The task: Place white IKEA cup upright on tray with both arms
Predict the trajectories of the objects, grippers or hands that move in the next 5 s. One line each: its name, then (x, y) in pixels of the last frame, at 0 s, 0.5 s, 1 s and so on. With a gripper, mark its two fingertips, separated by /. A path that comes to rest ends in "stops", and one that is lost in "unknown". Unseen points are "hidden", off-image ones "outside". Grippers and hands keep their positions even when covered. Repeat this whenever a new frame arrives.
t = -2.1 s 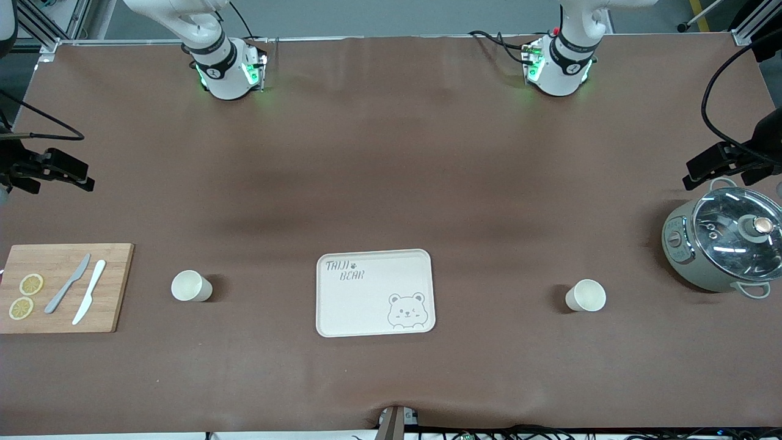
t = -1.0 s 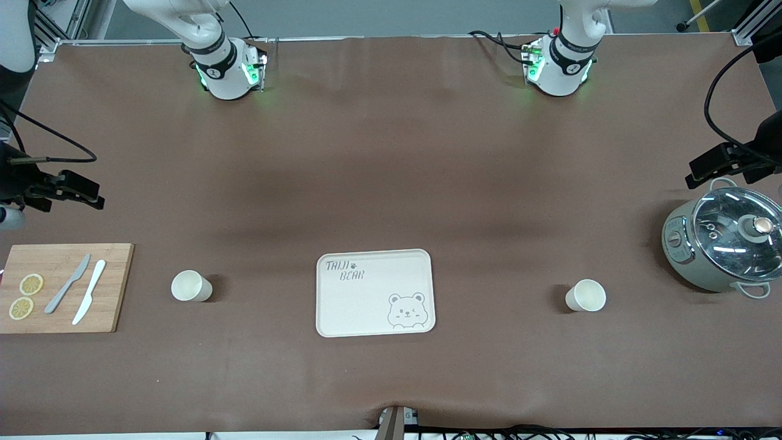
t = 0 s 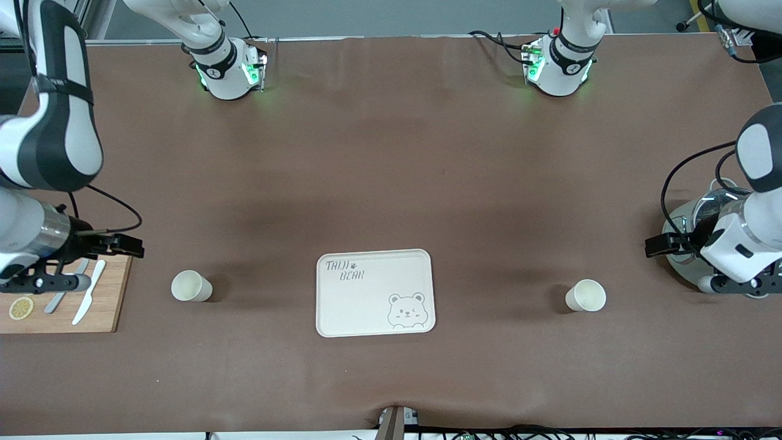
white cup: (191, 286) (191, 286) (191, 286) (191, 286) (191, 286) (191, 286) (191, 286) (191, 286) (191, 289) (197, 291) (217, 286)
white cup: (585, 296) (585, 296) (585, 296) (585, 296) (585, 296) (584, 297) (577, 303) (559, 307) (509, 301) (468, 292) (435, 281)
robot's left gripper: (648, 254)/(694, 253) (626, 278)/(669, 281) (604, 297)/(643, 300) (591, 301)/(628, 305) (583, 300)/(618, 303) (592, 302)/(602, 303) (589, 306)/(591, 306) (572, 308)/(573, 308) (519, 300)/(520, 299) (477, 289)/(478, 288) (444, 278)/(445, 277)
robot's right gripper: (99, 256)/(141, 254) (119, 278)/(158, 276) (131, 289)/(167, 286) (141, 292)/(175, 289) (150, 292)/(183, 289) (160, 292)/(193, 288) (169, 292)/(193, 289) (178, 291)/(186, 290) (181, 292)/(182, 292) (186, 293)/(187, 292) (203, 288)/(204, 288)

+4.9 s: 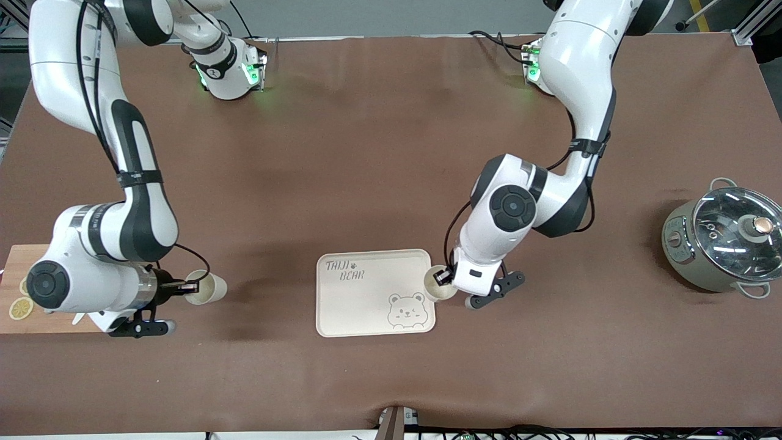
white cup: (205, 287) (256, 281) (306, 271) (325, 277) (343, 283) stops
white cup: (440, 282) (419, 277) (411, 276) stops
robot's left gripper: (450, 279)/(451, 279) (429, 275)/(430, 274) (420, 274)/(421, 274) (413, 276)/(422, 272) (406, 285)/(434, 272) (441, 292)/(473, 276) (504, 280)/(541, 265) (573, 266)/(615, 253) (634, 251)/(682, 244) (674, 232)/(727, 230) (682, 220)/(736, 217)
robot's right gripper: (194, 288)/(195, 288) (247, 280)/(248, 280) (297, 269)/(298, 269) (332, 273)/(333, 274) (335, 281)/(335, 282) (336, 281)/(337, 282) (332, 280)/(342, 284) (320, 275)/(351, 287) (303, 254)/(337, 267) (236, 208)/(278, 218) (113, 196)/(160, 198)

